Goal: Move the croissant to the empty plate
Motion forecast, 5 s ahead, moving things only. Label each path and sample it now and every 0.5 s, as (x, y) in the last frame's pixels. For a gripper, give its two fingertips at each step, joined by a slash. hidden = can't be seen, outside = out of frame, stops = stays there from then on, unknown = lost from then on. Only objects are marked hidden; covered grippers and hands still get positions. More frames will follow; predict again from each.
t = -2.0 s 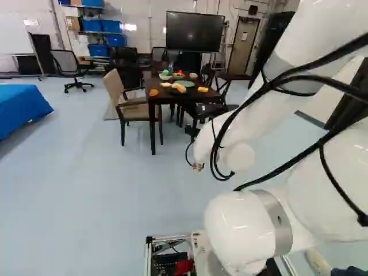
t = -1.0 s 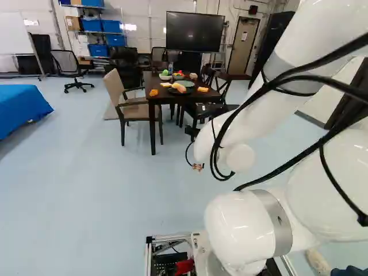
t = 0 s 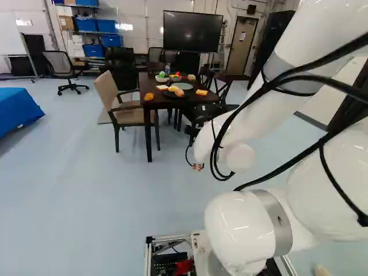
croissant: (149, 97) (144, 101) (147, 105) (152, 109) (156, 114) (153, 122) (151, 129) (150, 132) stops
robot's right gripper: (190, 127)/(215, 126) (190, 127)/(215, 126) (190, 127)/(215, 126) (190, 127)/(215, 126) (190, 127)/(215, 126) (190, 127)/(215, 126) (190, 127)/(215, 126) (190, 127)/(215, 126) (189, 122)/(214, 122) (185, 120)/(209, 120) (181, 119)/(205, 119)

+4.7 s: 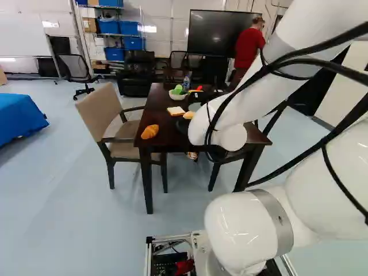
robot's right gripper: (183, 120)/(208, 119) (179, 118)/(203, 118) (175, 115)/(199, 115) (170, 114)/(194, 115) (164, 112)/(189, 115) (158, 111)/(183, 115) (151, 110)/(176, 115) (143, 108)/(169, 113) (144, 113)/(170, 116) (141, 116)/(166, 118) (142, 118)/(167, 121)

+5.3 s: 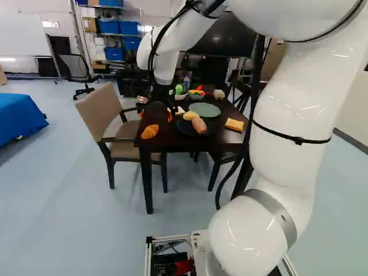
robot's right gripper: (144, 119)/(170, 122) (142, 119)/(168, 124) (139, 118)/(163, 124) (138, 120)/(162, 124) (137, 124)/(160, 129) (141, 124)/(164, 130) (142, 128)/(164, 133) (142, 128)/(163, 133) (144, 130)/(161, 134) stops

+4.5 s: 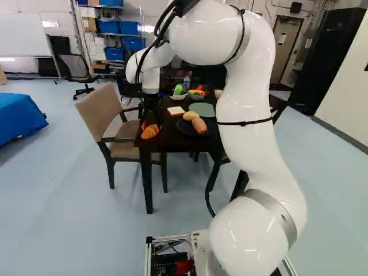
croissant: (150, 132) (151, 129) (151, 126) (155, 120) (164, 113) (173, 106) (180, 101) (186, 99) (191, 97) (197, 95) (203, 95)
robot's right gripper: (146, 131)/(160, 134) (146, 131)/(159, 134) (146, 128)/(159, 131) (152, 119)/(164, 123) (162, 112)/(173, 116) (170, 105)/(181, 109) (177, 100)/(188, 103) (181, 97)/(192, 101) (187, 95)/(197, 99) (194, 93)/(203, 98) (201, 93)/(210, 97)

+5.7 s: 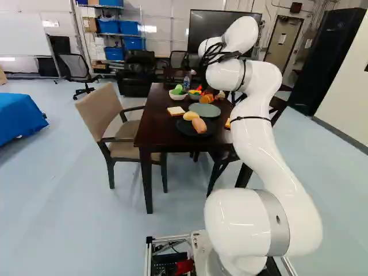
croissant: (206, 99) (206, 102) (206, 106) (206, 108) stops
robot's right gripper: (205, 97)/(213, 102) (205, 101)/(213, 105) (204, 105)/(212, 109) (204, 105)/(212, 110) (201, 102)/(215, 110) (202, 99)/(216, 107) (202, 97)/(218, 104) (204, 95)/(221, 102) (206, 92)/(224, 99) (208, 90)/(228, 98) (208, 90)/(228, 98)

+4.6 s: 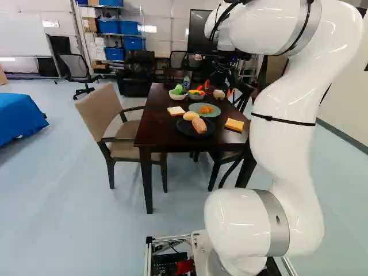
croissant: (206, 109) (206, 109) (206, 108) (205, 106) (204, 104) (203, 100) (201, 97) stops

